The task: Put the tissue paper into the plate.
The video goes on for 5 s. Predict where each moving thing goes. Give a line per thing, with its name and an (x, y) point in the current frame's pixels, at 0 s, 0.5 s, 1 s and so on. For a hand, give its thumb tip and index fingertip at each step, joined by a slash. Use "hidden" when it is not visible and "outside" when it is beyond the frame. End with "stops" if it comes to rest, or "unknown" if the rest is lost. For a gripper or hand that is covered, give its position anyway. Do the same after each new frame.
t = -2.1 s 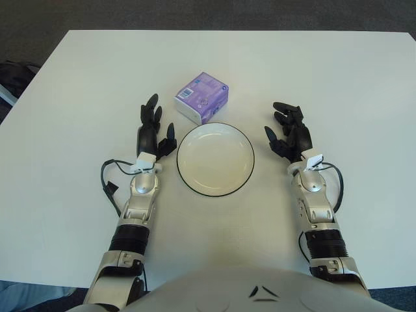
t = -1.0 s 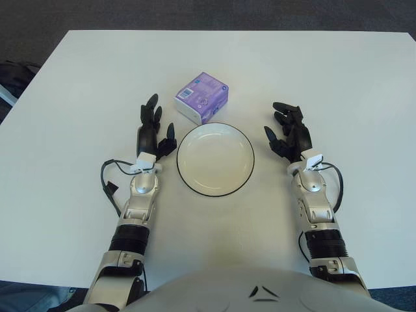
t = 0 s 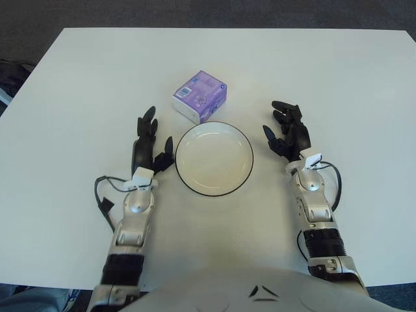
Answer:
left robot hand: (170, 137)/(153, 107) (156, 133)/(138, 103) (151, 117)/(130, 83) (150, 98)/(126, 58) (158, 79)/(131, 35) (171, 68)/(146, 26) (176, 76)/(161, 40) (183, 90)/(178, 62) (192, 93)/(189, 69) (200, 92)/(199, 69) (209, 88)/(211, 67)
right robot hand: (264, 126)/(272, 103) (264, 126)/(272, 103) (264, 125)/(271, 101) (263, 123)/(271, 100) (262, 121)/(270, 98) (261, 118)/(268, 96) (260, 114)/(267, 92) (258, 109)/(267, 88) (255, 106)/(266, 85) (254, 104)/(265, 83) (254, 103)/(265, 82)

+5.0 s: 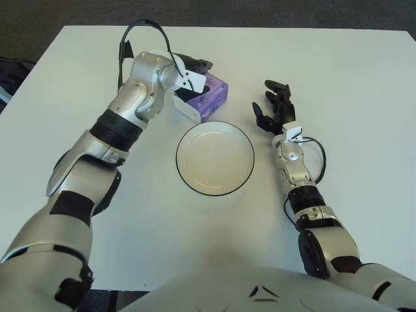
purple tissue pack: (201, 96) (201, 96) (201, 96) (201, 96) (201, 96) (200, 96) (198, 94) (194, 92) (191, 89) (188, 87) (187, 87)
left robot hand: (209, 88)/(211, 67) (213, 87)/(214, 69) (223, 89)/(219, 67) (225, 84)/(222, 62) (220, 86)/(221, 72) (218, 87)/(219, 75) (217, 86)/(215, 76) (211, 89)/(210, 76) (204, 92)/(205, 76) (199, 95)/(201, 74) (198, 96)/(204, 64)

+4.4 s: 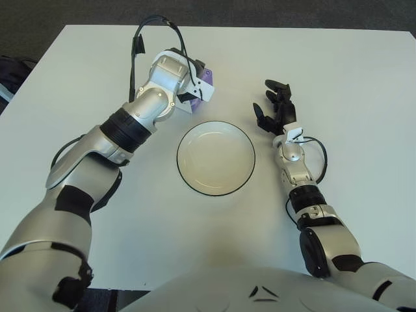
left robot hand: (199, 95)/(201, 75) (198, 96)/(204, 66) (197, 97)/(206, 57) (196, 98)/(206, 54) (195, 98)/(201, 60) (193, 94)/(193, 65) (193, 92)/(190, 66) (193, 91)/(190, 65) (194, 91)/(190, 64) (194, 91)/(188, 67) (194, 92)/(185, 73)

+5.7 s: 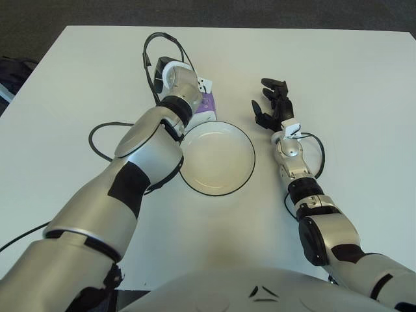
purple tissue pack: (195, 102) (197, 106) (197, 106) (197, 106) (196, 106) (196, 106) (195, 106) (194, 106) (194, 105) (188, 103) (183, 102)
left robot hand: (194, 95)/(183, 85) (194, 97)/(183, 88) (194, 97)/(183, 86) (195, 94)/(185, 81) (196, 91)/(187, 76) (196, 83)/(185, 65) (194, 83)/(183, 65) (190, 83)/(179, 65) (185, 86)/(177, 63) (174, 93)/(171, 63) (164, 99)/(166, 65)

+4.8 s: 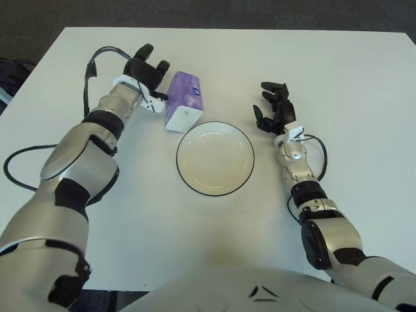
left robot hand: (167, 97)/(166, 64) (161, 101)/(165, 67) (154, 104)/(164, 70) (149, 107)/(163, 73) (150, 108)/(164, 73) (150, 103)/(166, 65) (150, 99)/(179, 62) (154, 96)/(188, 59) (154, 92)/(189, 50) (154, 87)/(189, 41) (154, 84)/(189, 36)

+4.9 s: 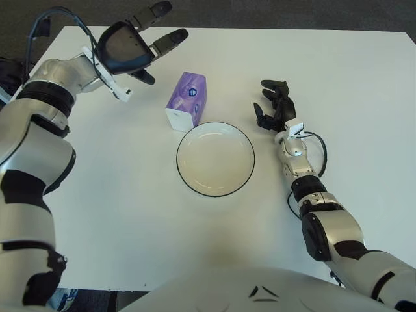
left robot hand: (154, 83)/(187, 32) (153, 89)/(195, 52) (168, 94)/(215, 64) (174, 98)/(224, 72) (177, 100)/(229, 78) (171, 113)/(226, 99) (165, 122)/(221, 113) (162, 124)/(219, 116) (161, 124)/(217, 115) (162, 122)/(215, 111) (164, 121)/(215, 107)

